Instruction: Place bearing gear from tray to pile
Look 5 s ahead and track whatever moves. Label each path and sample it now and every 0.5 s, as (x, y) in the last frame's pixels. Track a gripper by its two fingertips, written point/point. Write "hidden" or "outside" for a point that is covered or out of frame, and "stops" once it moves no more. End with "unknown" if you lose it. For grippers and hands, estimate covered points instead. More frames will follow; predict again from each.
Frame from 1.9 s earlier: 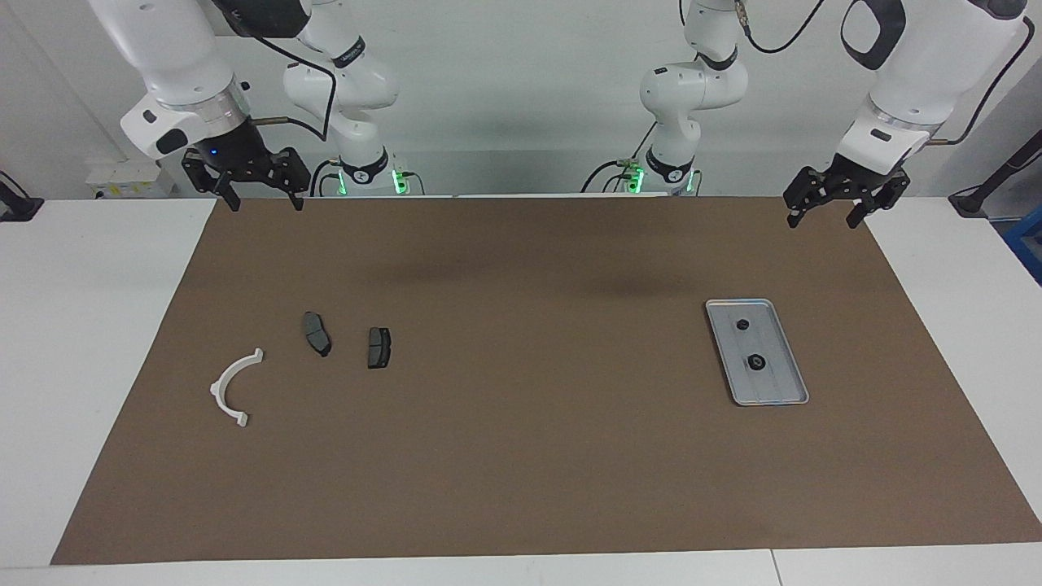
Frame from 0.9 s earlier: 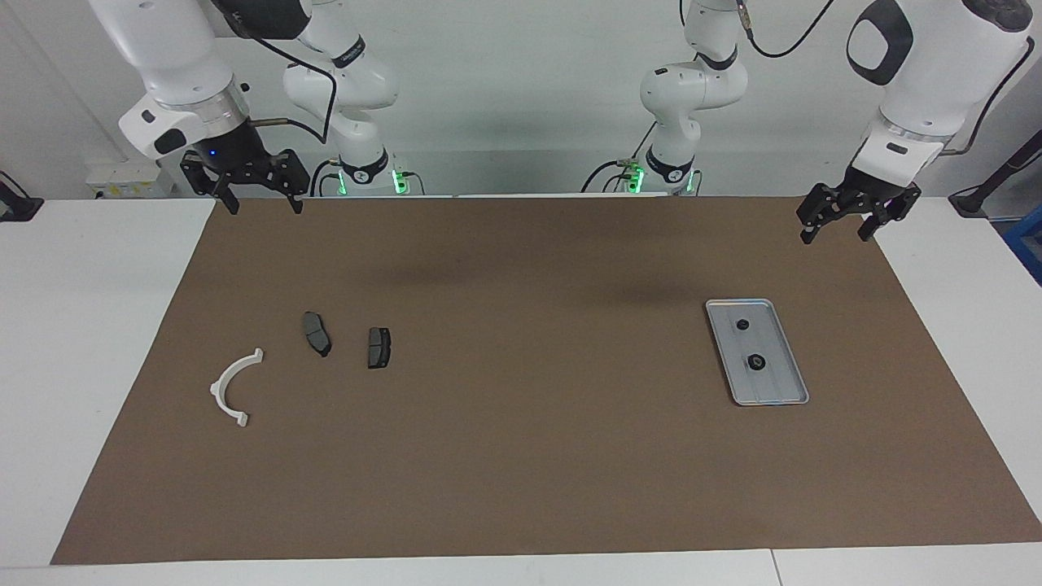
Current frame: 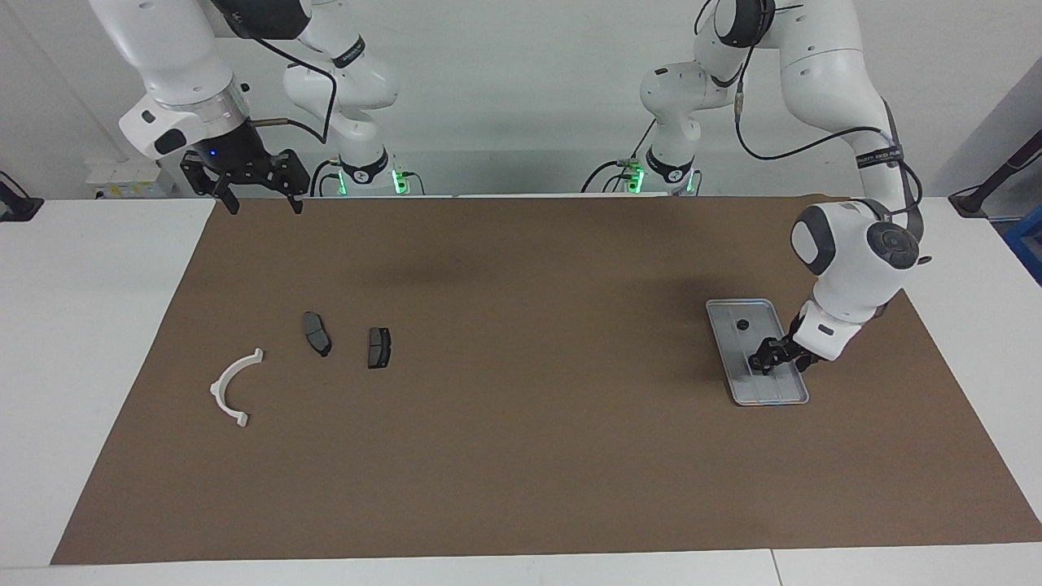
larger black bearing gear: (755, 361) (755, 361) (753, 361) (750, 361) (734, 361) (586, 355) (542, 356) (548, 356) stops
robot's left gripper: (768, 371)/(802, 368) (754, 369)/(784, 364) (749, 370)/(777, 364) (751, 368)/(767, 365) (735, 369)/(750, 364) (592, 362)/(607, 355) (547, 363)/(562, 357) (550, 363)/(564, 356) (549, 360)/(584, 344) (684, 318)/(727, 310) (743, 322)/(781, 318)
robot's right gripper: (237, 210)/(296, 209) (237, 210)/(296, 209) (237, 210)/(296, 209) (236, 212)/(295, 211) (234, 214)/(294, 214) (231, 216)/(292, 213) (234, 217)/(293, 215) (238, 220)/(297, 217) (257, 221)/(314, 222) (343, 243)/(395, 251) (446, 284)/(492, 295)

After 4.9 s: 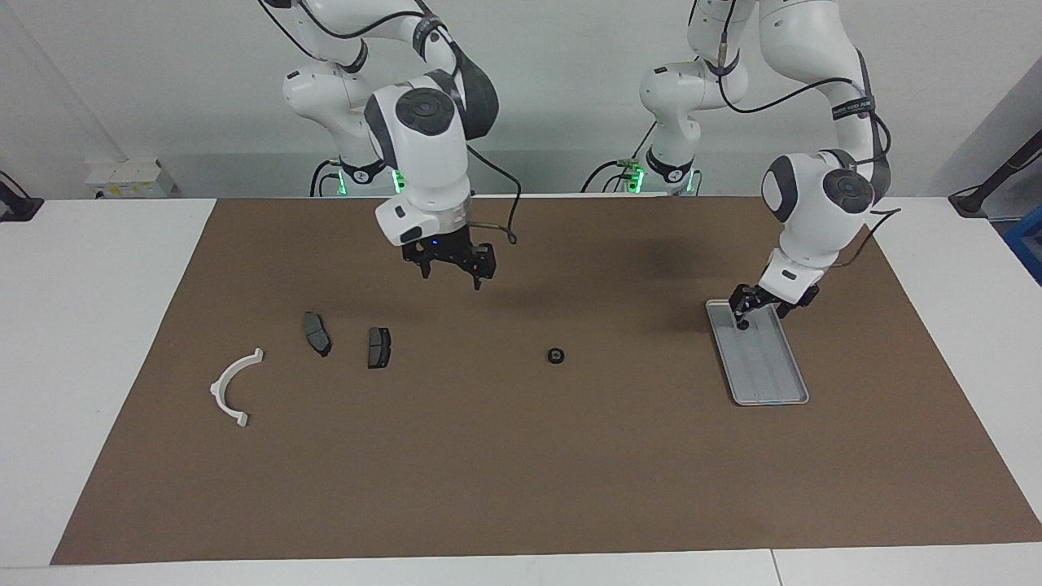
larger black bearing gear: (555, 355) (555, 355) (555, 355) (555, 355) (555, 355) (555, 355) (555, 355) (555, 355) (555, 355) (527, 346) (425, 369)
smaller black bearing gear: (742, 324) (742, 324) (742, 324) (741, 324) (739, 324) (753, 324) (762, 323) (761, 322) (759, 322) (748, 325) (641, 347)
robot's left gripper: (740, 320)/(780, 315) (747, 329)/(776, 325) (739, 331)/(763, 325) (736, 329)/(759, 324) (737, 329)/(747, 327) (755, 329)/(765, 327) (763, 327)/(773, 324) (763, 327)/(773, 324) (760, 327)/(770, 325) (750, 330)/(760, 327) (648, 343)/(659, 339)
robot's right gripper: (428, 276)/(475, 286) (485, 303)/(531, 315) (524, 332)/(567, 347) (535, 347)/(577, 360) (538, 344)/(579, 357) (540, 346)/(574, 357) (549, 349)/(569, 356) (551, 350)/(565, 355) (551, 351)/(565, 355) (523, 341)/(538, 346) (399, 341)/(418, 341)

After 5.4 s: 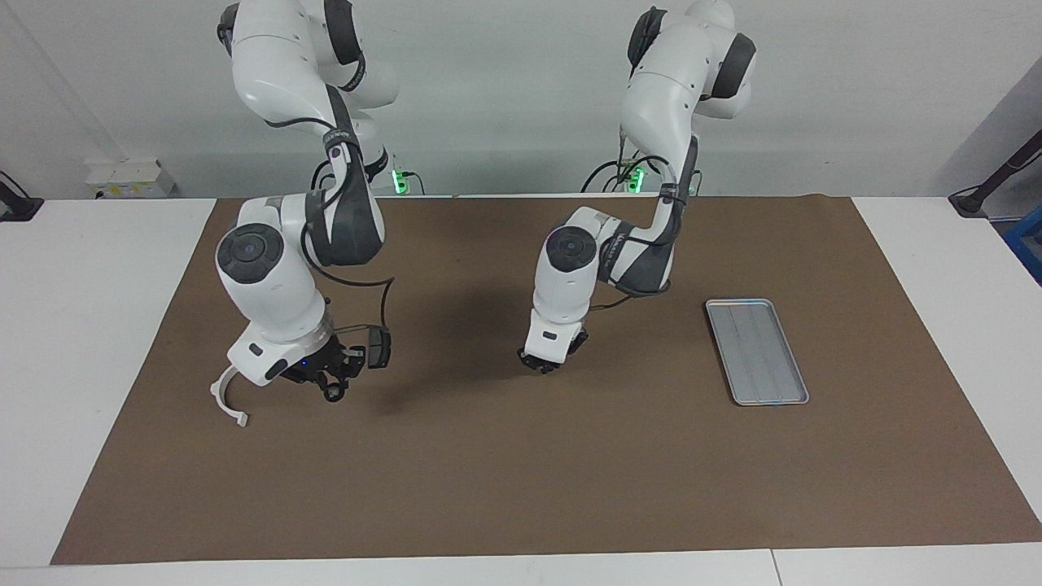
larger black bearing gear: (332, 392) (325, 421) (327, 432) stops
robot's left gripper: (545, 372)/(554, 368) (544, 380)/(560, 372) (658, 366)/(694, 341) (780, 272)/(822, 255) (784, 255)/(828, 241) (774, 248)/(819, 235) stops
robot's right gripper: (325, 386)/(343, 384) (316, 419)/(332, 416) (319, 428)/(336, 425) (314, 427)/(343, 423) (361, 374)/(412, 377) (481, 337)/(526, 350) (520, 357)/(563, 371) (527, 366)/(570, 380) (528, 370)/(566, 383) (539, 376)/(559, 382) (543, 378)/(554, 381)

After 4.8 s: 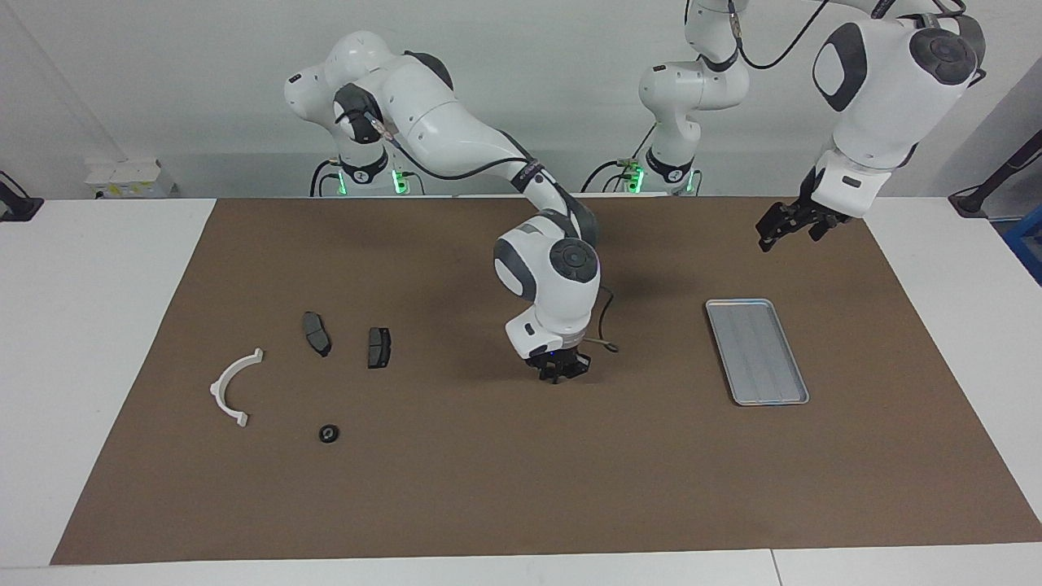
smaller black bearing gear: (550, 374) (518, 378) (403, 390) (374, 420) (368, 423) (373, 422) stops
robot's right gripper: (543, 378)/(554, 381) (509, 379)/(520, 382) (395, 393)/(408, 393) (371, 424)/(384, 423) (363, 427)/(375, 426) (369, 426)/(381, 425) (352, 424)/(397, 421) (342, 425)/(392, 422) (307, 407)/(362, 404) (254, 324)/(313, 318) (247, 215)/(306, 211)

